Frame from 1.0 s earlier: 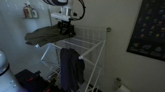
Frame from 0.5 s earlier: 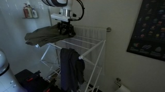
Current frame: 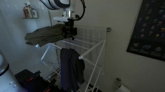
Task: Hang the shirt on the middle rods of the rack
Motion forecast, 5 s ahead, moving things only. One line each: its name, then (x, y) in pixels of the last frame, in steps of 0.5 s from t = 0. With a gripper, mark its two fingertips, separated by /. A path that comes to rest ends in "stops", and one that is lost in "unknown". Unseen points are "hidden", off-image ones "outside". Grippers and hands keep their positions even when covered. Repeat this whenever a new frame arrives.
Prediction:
dark gray shirt: (71, 68) (71, 68) (71, 69) (71, 69) (71, 69) (72, 69) (71, 64) (68, 52) (72, 41) (77, 38) (81, 36)
gripper: (73, 40)/(66, 38) (75, 45)/(68, 42) (78, 51)/(71, 48) (77, 56)/(71, 54) (76, 59)/(73, 57) (76, 54)/(76, 54) (75, 42)/(74, 42) (76, 29)/(75, 29) (82, 17)/(82, 17) (89, 7)/(88, 7) (89, 6)/(88, 6)

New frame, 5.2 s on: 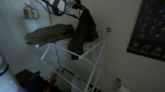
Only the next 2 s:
dark gray shirt: (83, 34) (83, 37) (84, 40) (83, 46) (79, 54)
gripper: (87, 11)/(87, 11) (89, 15)/(88, 14) (93, 21)/(90, 20) (92, 26)/(87, 23) (85, 24)/(80, 21)

